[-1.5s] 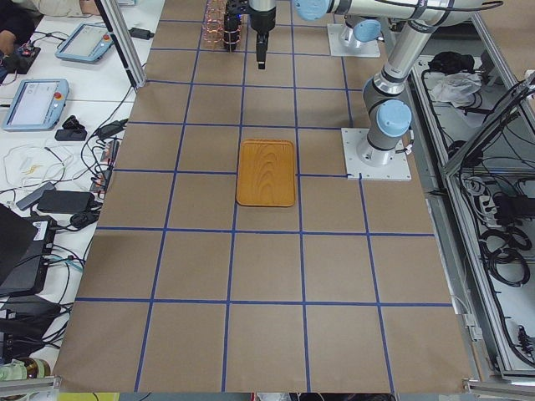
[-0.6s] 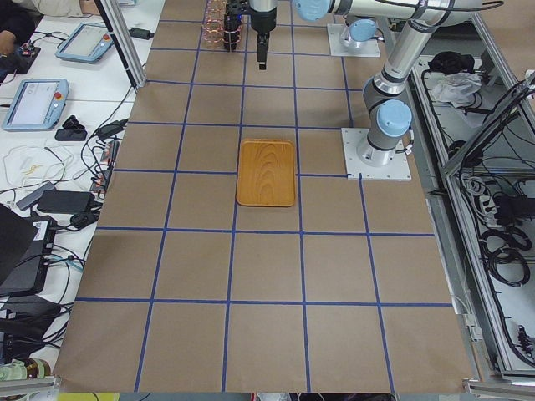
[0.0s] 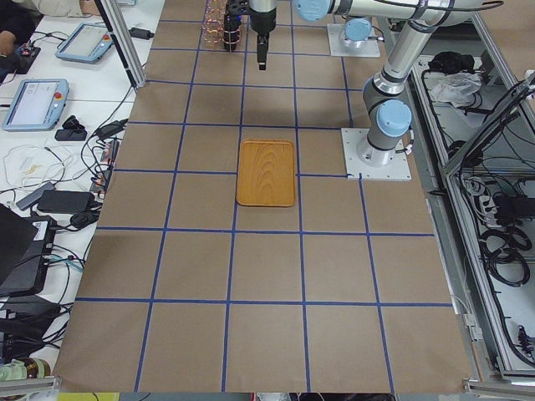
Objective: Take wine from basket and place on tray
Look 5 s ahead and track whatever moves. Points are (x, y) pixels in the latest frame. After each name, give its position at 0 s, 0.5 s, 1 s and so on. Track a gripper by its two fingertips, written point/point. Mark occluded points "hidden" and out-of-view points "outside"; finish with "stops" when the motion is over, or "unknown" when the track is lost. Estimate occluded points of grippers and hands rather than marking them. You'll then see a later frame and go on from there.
dark wine bottle: (233, 21) (233, 21) (233, 21) (233, 21) (233, 15) (232, 8) (232, 5) hidden (255, 27) (257, 46) (259, 72)
robot's left gripper: (263, 70)/(265, 53) (263, 70)/(264, 53) (263, 70)/(264, 53) (263, 70)/(264, 53) (263, 70)/(264, 53) (262, 70)/(264, 53) (262, 69)/(264, 53) (262, 69)/(264, 53) (262, 69)/(264, 52) (261, 75)/(262, 57) (260, 86)/(261, 68)
robot's right gripper: outside outside outside outside outside outside outside outside outside (260, 34)/(262, 30) (263, 58)/(265, 54)

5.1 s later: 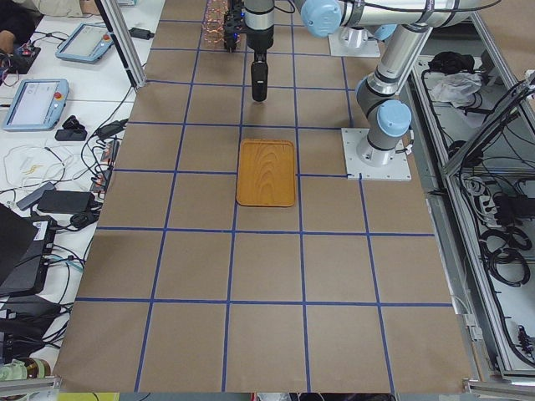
robot's left gripper: (261, 87)/(261, 69) (262, 88)/(262, 69) (261, 86)/(261, 68) (258, 73)/(259, 55) (258, 55)/(260, 39) (253, 55)/(257, 40) (252, 65)/(257, 51) (254, 70)/(259, 57) (257, 68)/(259, 60) (257, 64)/(259, 59) (251, 63)/(253, 58)
robot's right gripper: (263, 60)/(265, 56) (262, 64)/(265, 59) (254, 55)/(260, 44) (243, 12)/(245, 2) outside outside outside outside stops

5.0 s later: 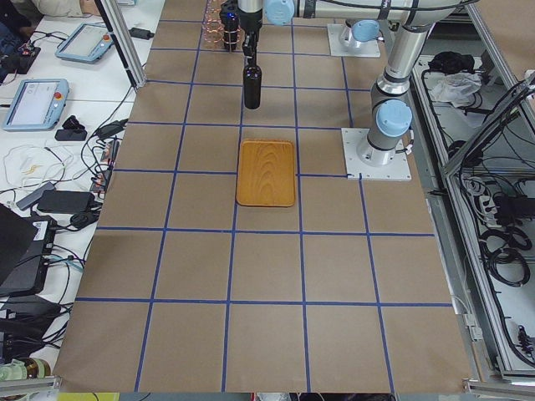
dark wine bottle: (252, 83) (255, 108) (258, 134) (261, 144) (265, 150) (268, 155) stops
robot's left gripper: (252, 63)/(254, 57) (248, 85)/(251, 79) (255, 120)/(257, 113) (259, 137)/(262, 130) (261, 140)/(264, 133) (259, 143)/(264, 125) (259, 123)/(261, 102) (258, 86)/(260, 68) (262, 61)/(265, 45) (266, 54)/(269, 38) (268, 55)/(272, 38)

